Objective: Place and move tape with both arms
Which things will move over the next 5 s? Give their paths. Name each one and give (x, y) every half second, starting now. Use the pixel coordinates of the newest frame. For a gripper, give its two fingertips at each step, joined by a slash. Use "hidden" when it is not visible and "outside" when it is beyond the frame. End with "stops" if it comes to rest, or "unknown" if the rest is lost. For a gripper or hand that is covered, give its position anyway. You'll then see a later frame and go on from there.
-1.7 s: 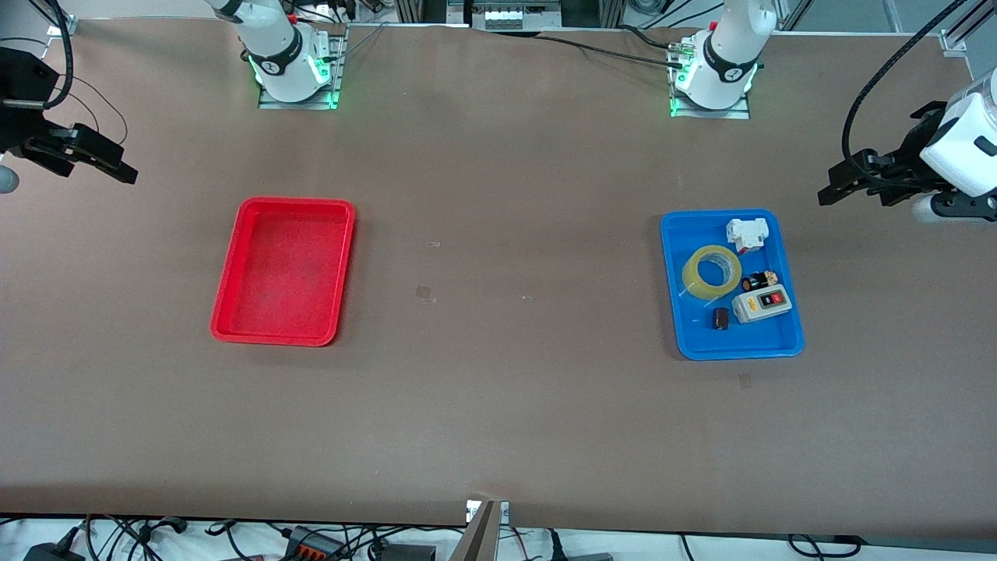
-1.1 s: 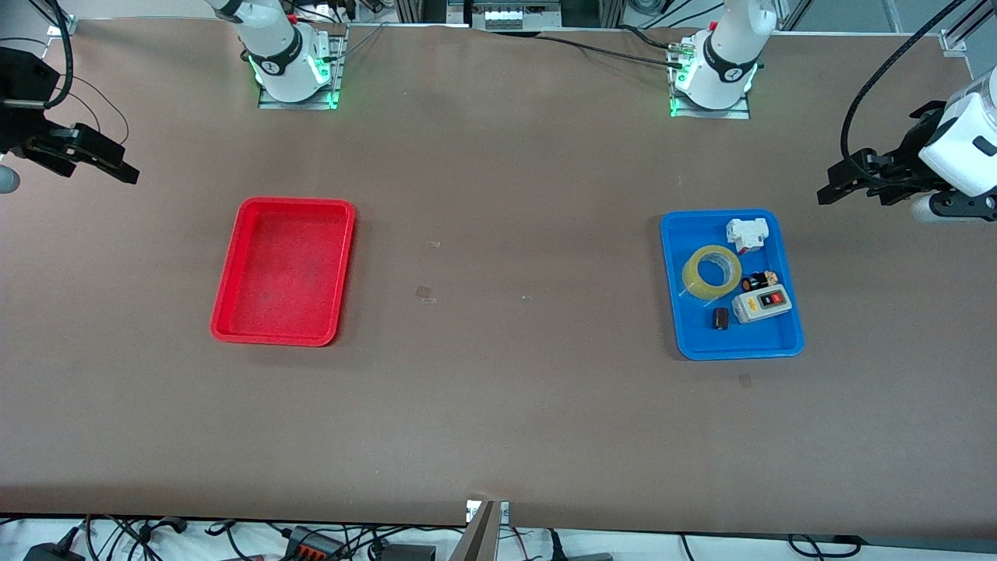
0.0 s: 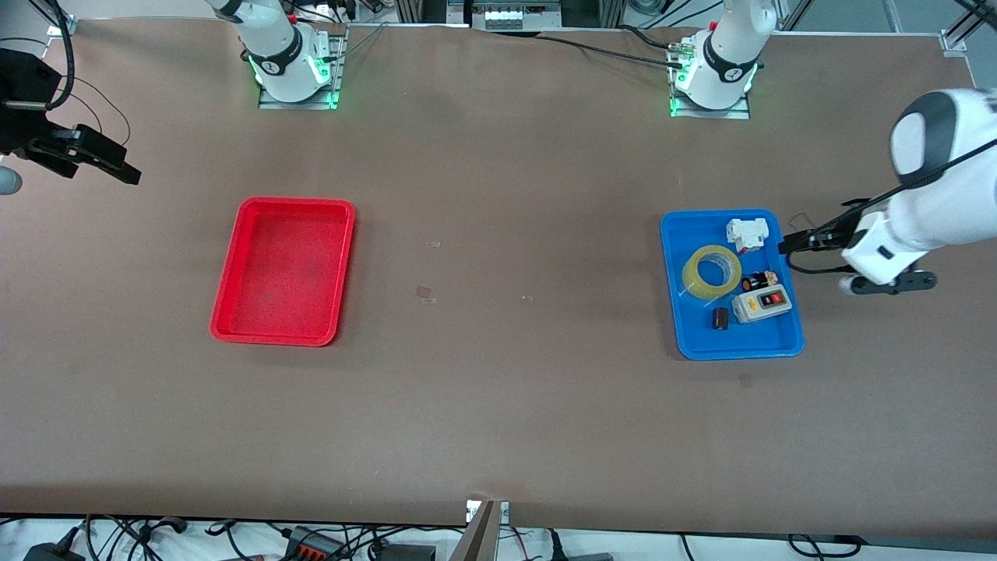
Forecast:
yellow tape roll: (712, 273) (712, 273) (712, 273) (712, 273) (712, 273) (713, 270) (717, 262) (659, 247) (561, 241) (507, 247) (505, 251)
robot's left gripper: (782, 247)/(829, 243) (742, 254)/(783, 251) (723, 260)/(762, 258) (713, 262)/(752, 260) (713, 262)/(743, 261) (721, 263)/(731, 262) (736, 260)/(746, 260) (692, 244)/(704, 243) (567, 231)/(578, 230) (516, 241)/(526, 239) (517, 246)/(528, 244)

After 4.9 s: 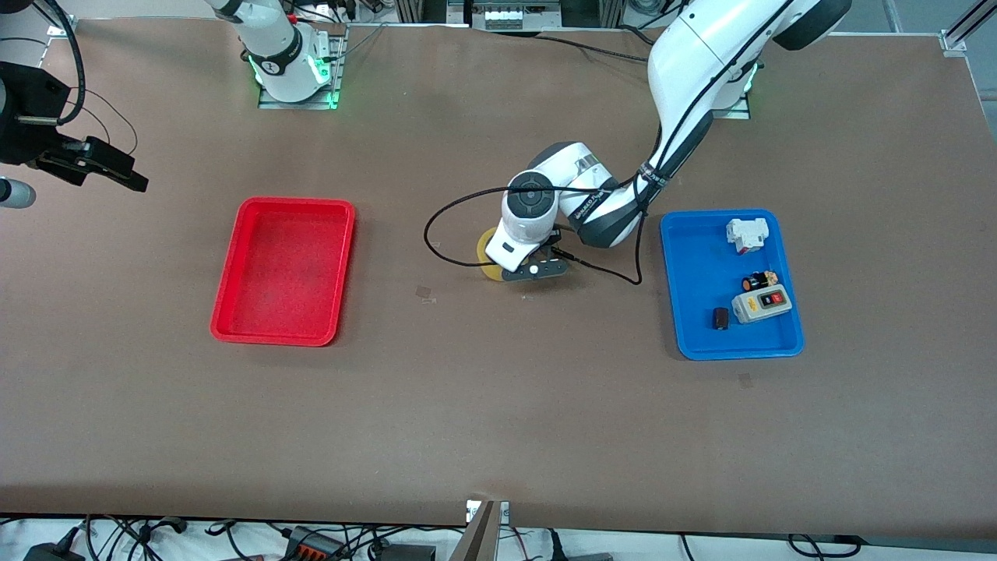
yellow tape roll: (505, 251) (505, 251) (505, 251) (505, 251) (505, 251) (505, 251) (505, 251) (505, 251) (501, 252) (482, 259) (396, 259)
robot's left gripper: (517, 246)/(528, 244) (505, 250)/(535, 245) (527, 269)/(571, 258) (629, 265)/(678, 250) (742, 271)/(796, 256) (814, 267)/(870, 257) (863, 243)/(922, 236) (858, 218)/(916, 213) (836, 209)/(893, 206) (830, 204)/(887, 202) (840, 200)/(898, 198)
robot's right gripper: (72, 173)/(134, 182) (74, 174)/(137, 182) (152, 198)/(213, 201) (296, 230)/(352, 227) (419, 241)/(466, 239) (454, 249)/(495, 250) (463, 247)/(502, 248) (462, 251)/(500, 252) (476, 254)/(486, 255) (459, 256)/(470, 257) (345, 264)/(357, 265)

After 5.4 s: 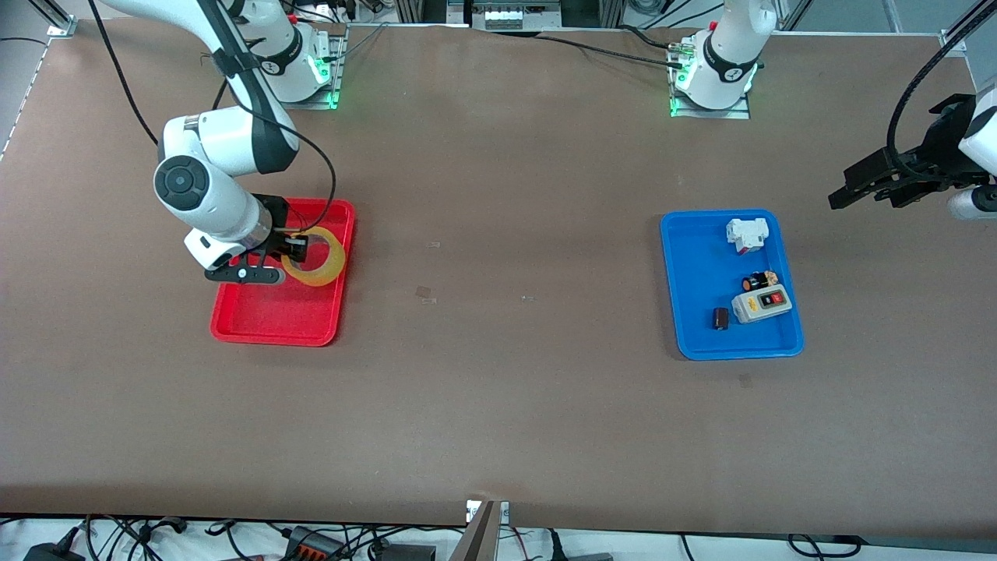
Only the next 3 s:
yellow tape roll: (313, 257) (301, 260) (289, 263) stops
robot's left gripper: (839, 200)/(898, 198) (834, 193)/(893, 192) (825, 190)/(884, 190) stops
robot's right gripper: (282, 255)/(293, 256) (250, 254)/(260, 255) (256, 261)/(267, 262) (230, 264)/(268, 265) (160, 246)/(211, 249) (85, 206)/(147, 211) (52, 169)/(120, 174)

